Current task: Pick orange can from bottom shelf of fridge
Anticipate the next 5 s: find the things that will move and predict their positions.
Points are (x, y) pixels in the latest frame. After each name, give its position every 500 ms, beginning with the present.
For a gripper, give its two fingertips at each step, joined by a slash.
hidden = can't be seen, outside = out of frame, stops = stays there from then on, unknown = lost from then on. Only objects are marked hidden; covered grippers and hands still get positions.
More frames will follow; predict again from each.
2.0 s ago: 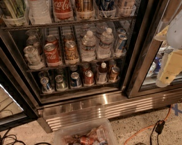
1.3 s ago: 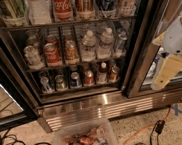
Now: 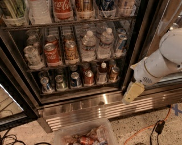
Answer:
robot gripper: (125, 102)/(131, 67) (119, 108)/(125, 75) (115, 114)/(123, 83) (111, 117)/(123, 89) (108, 113)/(123, 89) (104, 108)/(122, 89) (101, 102)/(120, 87) (101, 100)/(124, 87) (102, 98)/(127, 87) (101, 94)/(130, 87) (99, 94)/(129, 91)

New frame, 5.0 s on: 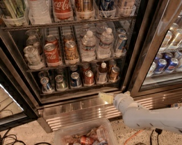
robot gripper: (99, 94)/(129, 91) (95, 90)/(125, 89) (96, 83)/(125, 82) (96, 78)/(125, 78) (96, 78)/(124, 79) (98, 83)/(124, 83) (102, 85)/(121, 84) (103, 84)/(120, 83) (105, 82)/(119, 81) (107, 80)/(118, 79) (108, 79)/(118, 78)

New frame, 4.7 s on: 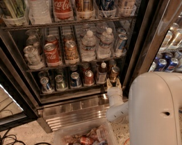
robot gripper: (108, 79)/(118, 78) (108, 79)/(119, 78) (108, 78)/(119, 77) (108, 78)/(119, 77) (108, 77)/(120, 77) (108, 76)/(120, 76) (108, 75)/(121, 74) (108, 74)/(121, 73) (108, 73)/(120, 72) (108, 72)/(120, 72) (108, 71)/(120, 70)

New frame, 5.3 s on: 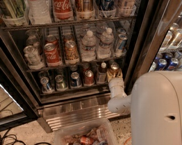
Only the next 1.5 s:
orange can: (113, 70) (113, 75) (113, 78) (114, 79)
robot gripper: (108, 70)/(120, 69) (107, 74)/(120, 73) (107, 77)/(119, 75) (107, 78)/(120, 76)

